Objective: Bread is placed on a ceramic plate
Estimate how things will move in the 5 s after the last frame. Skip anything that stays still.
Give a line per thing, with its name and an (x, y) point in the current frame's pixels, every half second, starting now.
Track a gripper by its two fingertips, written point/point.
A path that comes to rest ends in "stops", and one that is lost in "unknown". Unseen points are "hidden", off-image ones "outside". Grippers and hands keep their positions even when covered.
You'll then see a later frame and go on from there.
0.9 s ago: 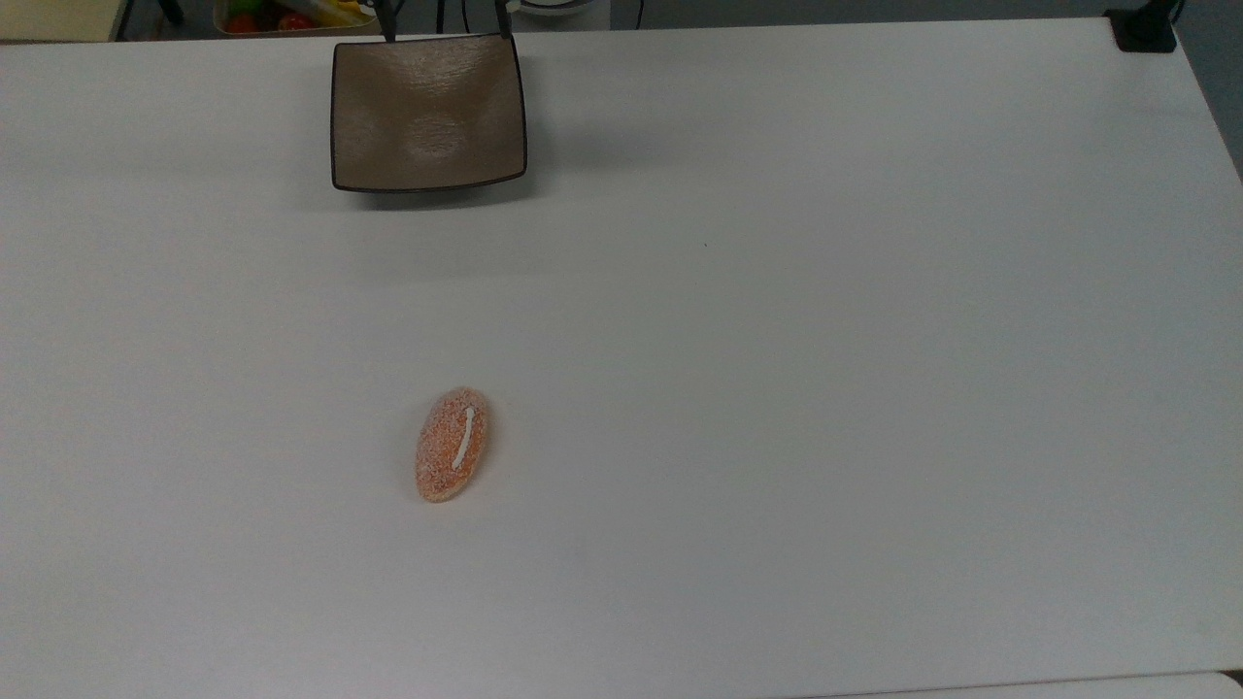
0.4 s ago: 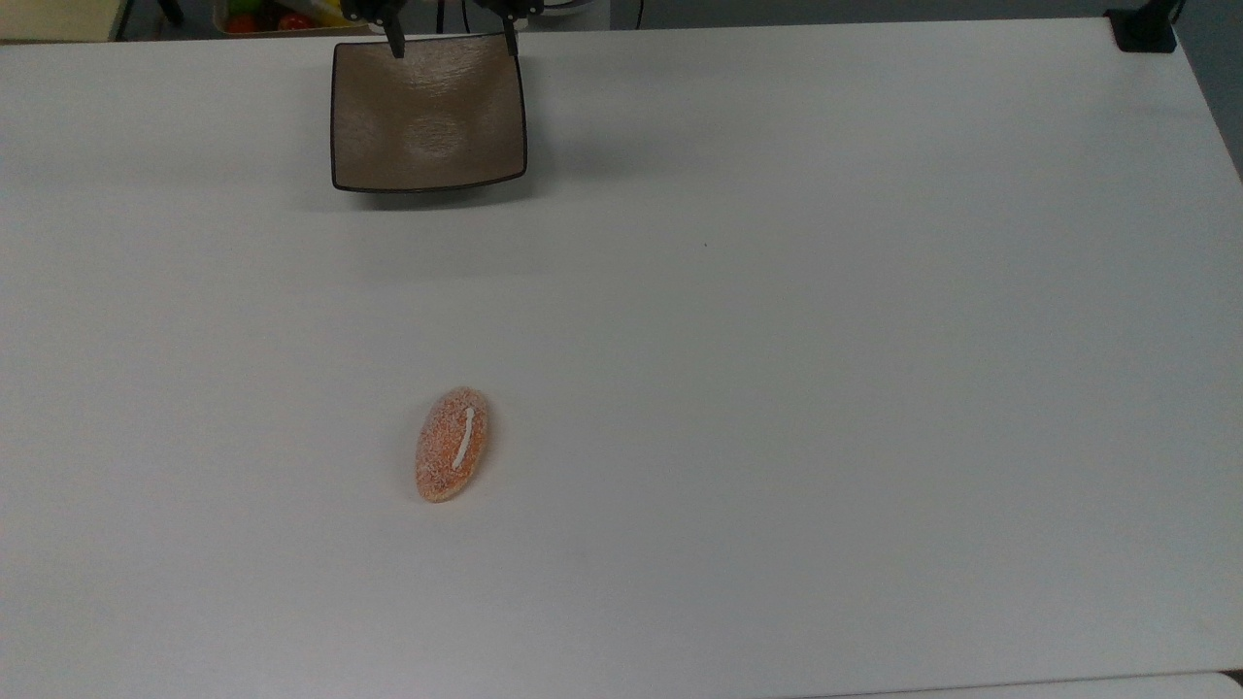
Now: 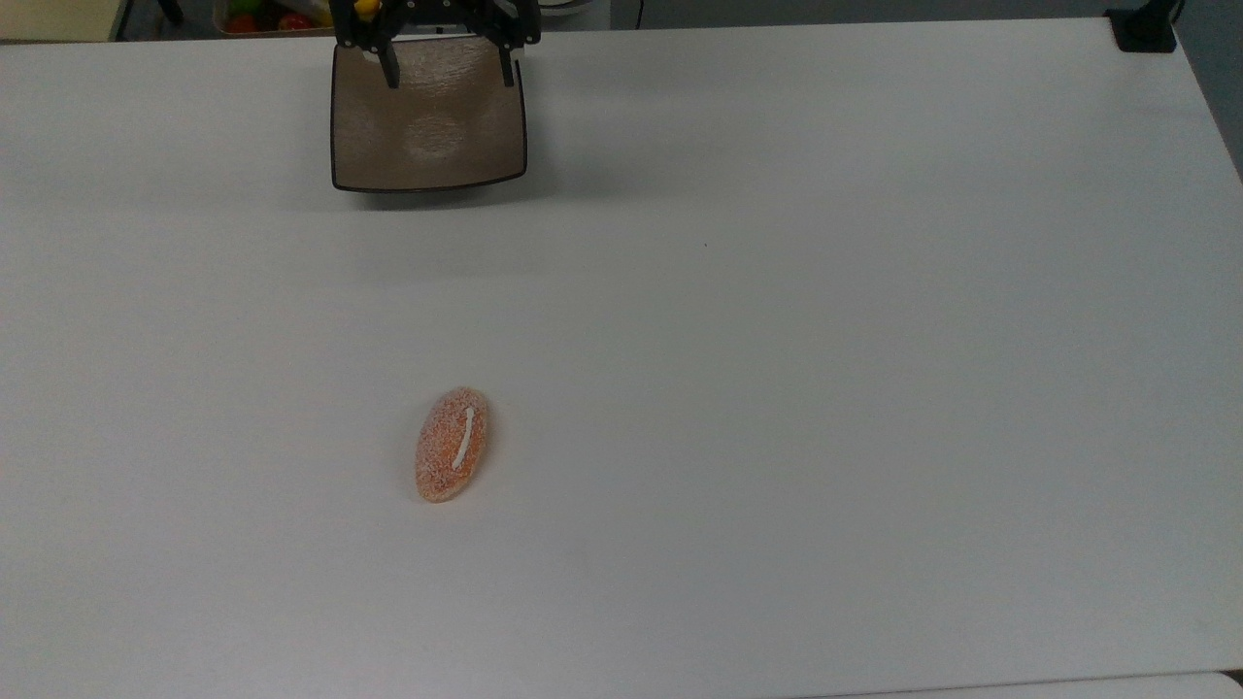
sesame bread roll: (453, 445) (453, 445) (453, 445) (453, 445) (453, 445) (453, 447) (456, 453) (456, 452) (419, 377) (431, 271) (460, 169)
gripper: (399, 81)/(503, 79) (410, 187)/(514, 186) (428, 337)/(524, 353) (448, 399)/(539, 413) (443, 411)/(532, 425) (432, 413)/(521, 427) (445, 430)/(498, 438) (452, 435)/(479, 439) (410, 347)/(440, 354) (420, 240)/(450, 246) (451, 136)/(479, 139)

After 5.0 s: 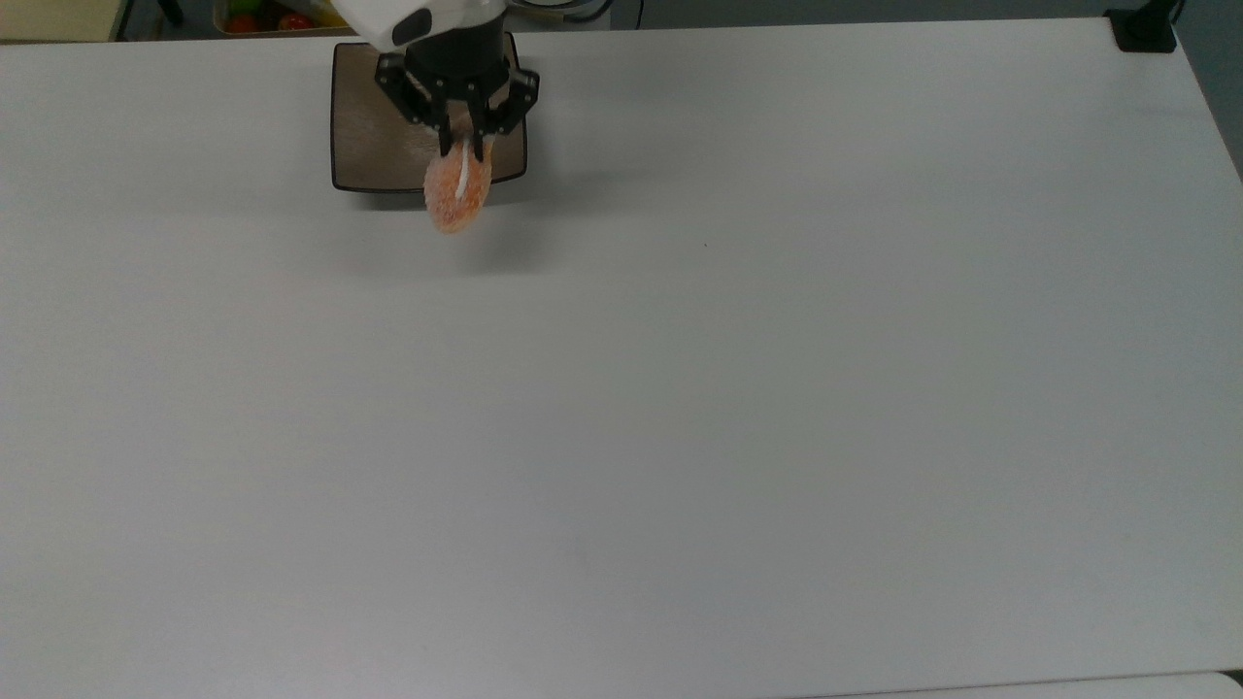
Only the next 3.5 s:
sesame bread roll: (460, 177) (454, 99) (454, 107) (436, 105) stops
gripper: (448, 148)/(477, 152) (442, 76)/(468, 79) (432, 86)/(474, 94) (413, 80)/(492, 94) (387, 77)/(474, 91) (377, 51)/(477, 63) (397, 45)/(503, 50) (429, 42)/(534, 44)

